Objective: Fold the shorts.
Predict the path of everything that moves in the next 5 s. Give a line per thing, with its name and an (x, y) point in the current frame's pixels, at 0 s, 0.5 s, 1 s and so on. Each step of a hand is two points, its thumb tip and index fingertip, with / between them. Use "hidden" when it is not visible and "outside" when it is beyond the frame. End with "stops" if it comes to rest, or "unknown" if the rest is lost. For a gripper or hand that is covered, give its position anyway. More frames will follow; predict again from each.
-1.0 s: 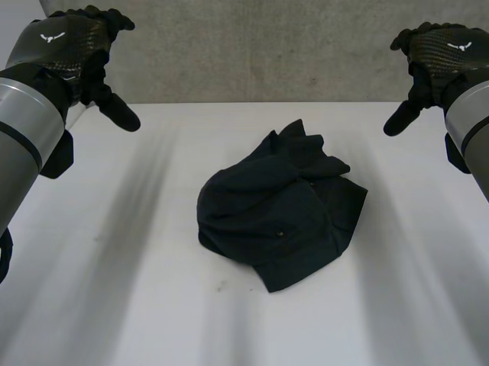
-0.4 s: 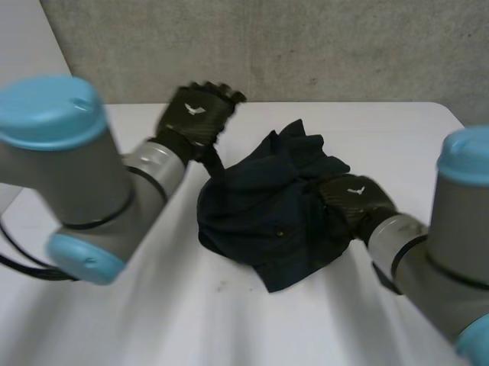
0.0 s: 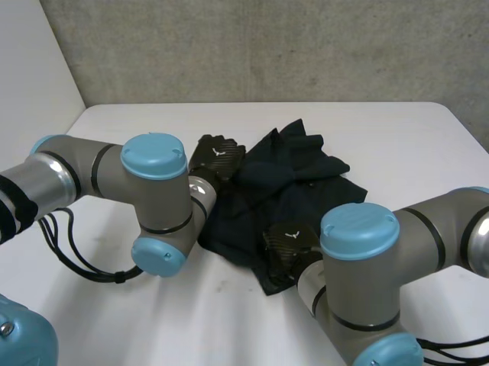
dark shorts: (278, 206) (258, 142) (233, 156) (242, 215) (246, 238) (246, 237) (256, 222) (263, 227) (257, 55) (254, 142) (258, 219)
left robot hand: (238, 202)/(246, 164) (166, 99)/(161, 69) outside (202, 111)/(200, 31) (195, 176)/(195, 116) (183, 284)/(185, 257) (160, 261)/(166, 235) (179, 199)/(185, 177) outside (184, 207)/(187, 189) (143, 234)/(148, 212)
right robot hand: (273, 278)/(264, 255) (311, 145)/(306, 119) (355, 50)/(350, 19) (336, 119)/(322, 65) (333, 183)/(318, 136) (339, 242)/(330, 223) (366, 228)/(357, 212) (350, 187)/(340, 170) outside (321, 201)/(310, 182) (337, 241)/(327, 225)

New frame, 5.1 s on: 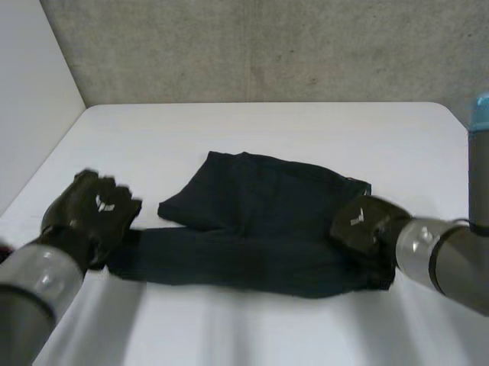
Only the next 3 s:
dark shorts: (260, 230) (279, 199) (279, 200) (279, 200) (294, 211) (265, 221) (267, 223)
left robot hand: (133, 240)/(138, 217) (219, 155)/(225, 132) (203, 145)/(214, 73) (196, 201)/(202, 126) (180, 200)/(184, 123) (183, 146)/(183, 63) (239, 246)/(246, 199)
right robot hand: (342, 252)/(332, 236) (347, 174)/(338, 158) (366, 216)/(352, 165) (369, 231)/(363, 202) (334, 178)/(317, 153) (251, 228)/(206, 177) (309, 238)/(288, 190)

